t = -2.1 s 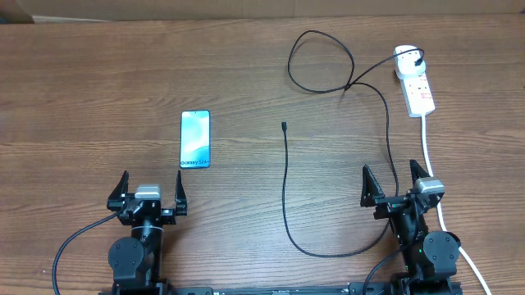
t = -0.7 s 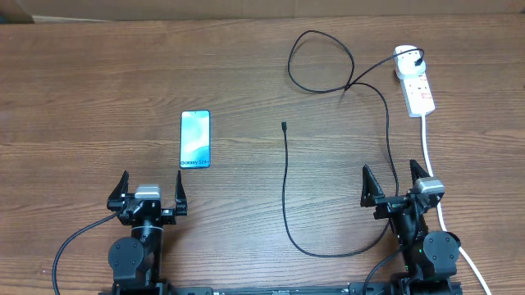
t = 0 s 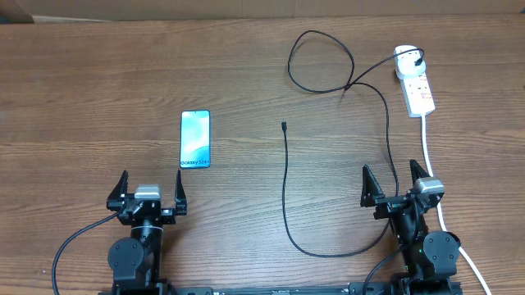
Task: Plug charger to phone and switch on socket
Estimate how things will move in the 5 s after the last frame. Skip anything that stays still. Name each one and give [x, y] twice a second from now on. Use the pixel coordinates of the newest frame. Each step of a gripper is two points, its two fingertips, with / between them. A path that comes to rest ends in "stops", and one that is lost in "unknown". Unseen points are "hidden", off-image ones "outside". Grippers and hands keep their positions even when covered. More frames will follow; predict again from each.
robot's left gripper: [129, 172]/[175, 172] [126, 172]/[173, 171] [123, 141]/[173, 144] [128, 120]/[175, 120] [163, 122]/[203, 119] [168, 122]/[206, 122] [178, 131]/[213, 133] [181, 137]/[214, 138] [182, 142]/[213, 140] [186, 144]/[209, 142] [183, 137]/[206, 134]
robot's right gripper: [368, 168]/[410, 162] [362, 172]/[403, 164] [368, 161]/[412, 153] [361, 139]/[404, 136] [345, 135]/[382, 135] [344, 135]/[381, 135] [345, 135]/[381, 135] [345, 136]/[382, 137] [345, 136]/[383, 137] [345, 133]/[383, 134] [343, 129]/[379, 130]

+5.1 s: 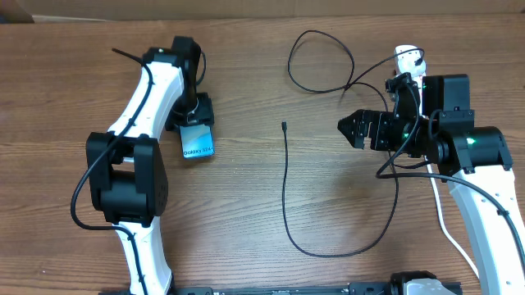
blue-screen smartphone: [195, 129] [212, 112] [232, 102] [245, 96] [251, 95] [254, 96] [255, 96] [255, 95] [256, 96] [257, 98] [263, 91]
robot's left gripper: [182, 130]/[205, 126] [203, 114]/[224, 103] [224, 105]/[241, 88] [240, 105]/[254, 85] [246, 105]/[259, 84] [249, 105]/[261, 83] [249, 105]/[261, 83] [250, 105]/[261, 82] [249, 106]/[262, 79] [245, 109]/[263, 74] [208, 92]/[226, 63]
robot's right gripper: [342, 125]/[378, 128] [316, 111]/[344, 124] [265, 114]/[295, 120] [253, 111]/[272, 115] [255, 102]/[270, 106] [255, 104]/[266, 106] [259, 104]/[264, 105] [261, 103]/[261, 103] [260, 102]/[260, 102] [260, 103]/[260, 103] [276, 95]/[276, 95]

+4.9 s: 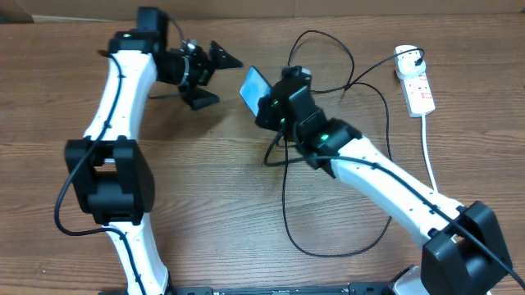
blue-screen smartphone: [260, 95] [275, 73] [264, 61] [255, 61] [248, 65] [248, 58] [251, 52] [252, 49] [253, 44] [252, 45] [247, 47]
robot's left gripper: [216, 96]/[235, 65] [209, 76]/[218, 55] [219, 71]/[214, 51] [239, 77]/[236, 59] [238, 69]/[236, 56] [246, 54]/[251, 36] [258, 54]/[264, 35] [256, 47]/[260, 32] [257, 36]/[259, 30] [258, 33]/[258, 33] [254, 34]/[254, 34]
robot's right gripper: [267, 102]/[267, 102] [284, 81]/[284, 81] [275, 72]/[275, 72] [259, 68]/[259, 68] [254, 74]/[254, 74] [253, 66]/[253, 66] [256, 62]/[256, 62] [256, 61]/[256, 61] [257, 57]/[257, 57] [256, 55]/[258, 61] [255, 44]/[266, 67]

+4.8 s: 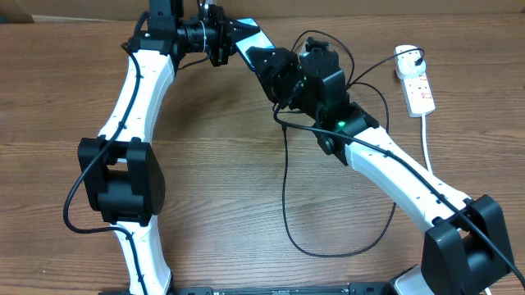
blue-screen smartphone: [253, 46] [240, 48] [217, 59] [224, 77] [230, 94] [229, 102] [214, 95] [200, 87] [191, 83] stops
robot's left gripper: [257, 33]/[257, 33] [238, 38]/[238, 38] [234, 56]/[234, 56] [250, 79]/[250, 79] [246, 102]/[246, 101] [227, 87]/[227, 87] [193, 74]/[193, 74] stops
robot's right gripper: [250, 53]/[256, 67] [308, 37]/[322, 67] [330, 98]/[360, 119] [335, 128]/[372, 142] [325, 135]/[363, 145] [312, 133]/[343, 138] [288, 129]/[311, 127] [282, 124]/[298, 122] [284, 128]/[292, 127] [282, 127]/[290, 126] [286, 131]/[288, 130]

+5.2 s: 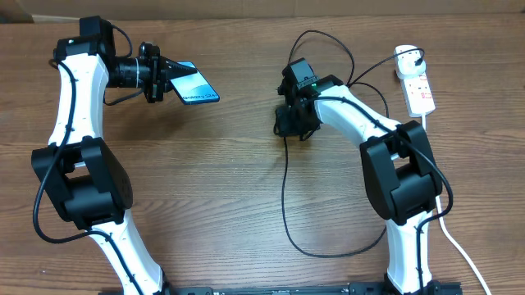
blue-screen smartphone: [192, 83] [192, 82] [199, 79] [210, 74] [221, 69] [221, 68] [221, 66] [221, 64] [221, 61] stops
black charger cable plug: hidden [268, 125] [261, 125] [249, 125] [237, 125] [233, 115] [231, 110] [231, 110] [231, 108] [231, 107] [232, 103]
robot's left gripper: [195, 74]/[195, 74] [195, 74]/[195, 74] [196, 66]/[196, 66] [222, 58]/[222, 58] [228, 54]/[228, 54] [229, 51]/[229, 51] [229, 49]/[229, 49] [229, 48]/[229, 48] [230, 44]/[230, 44] stops
robot's right gripper: [284, 131]/[284, 131] [277, 133]/[277, 133] [264, 132]/[264, 132] [245, 142]/[245, 142] [240, 131]/[240, 131] [237, 121]/[237, 121] [235, 117]/[235, 117] [234, 115]/[234, 115] [234, 115]/[234, 115] [234, 113]/[234, 113] [235, 110]/[235, 110]

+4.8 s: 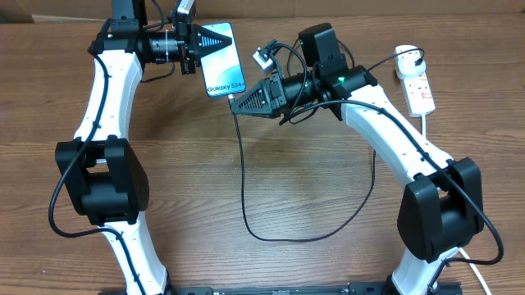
blue-screen smartphone: [221, 60] [221, 60] [225, 61] [224, 60] [224, 60] [224, 59] [221, 58] [222, 60] [228, 64] [229, 73] [212, 107]
black charger cable plug: [232, 103] [232, 102] [232, 102] [232, 101] [233, 100] [233, 99] [231, 98] [231, 100] [234, 106] [234, 116] [213, 148]
robot's left gripper: [230, 43]/[230, 43] [230, 43]/[230, 43] [235, 44]/[235, 44] [235, 44]/[235, 44] [235, 44]/[235, 44] [234, 44]/[234, 43] [232, 43]/[232, 43] [231, 43]/[231, 43] [238, 46]/[238, 46] [238, 59]/[238, 59] [221, 97]/[221, 97]
robot's right gripper: [236, 110]/[236, 110] [235, 110]/[235, 110] [235, 110]/[235, 110] [234, 106]/[234, 106] [236, 103]/[236, 103] [236, 101]/[236, 101] [234, 99]/[234, 99] [232, 98]/[234, 100] [252, 87]/[257, 92] [279, 87]/[286, 94] [286, 100]/[297, 106]

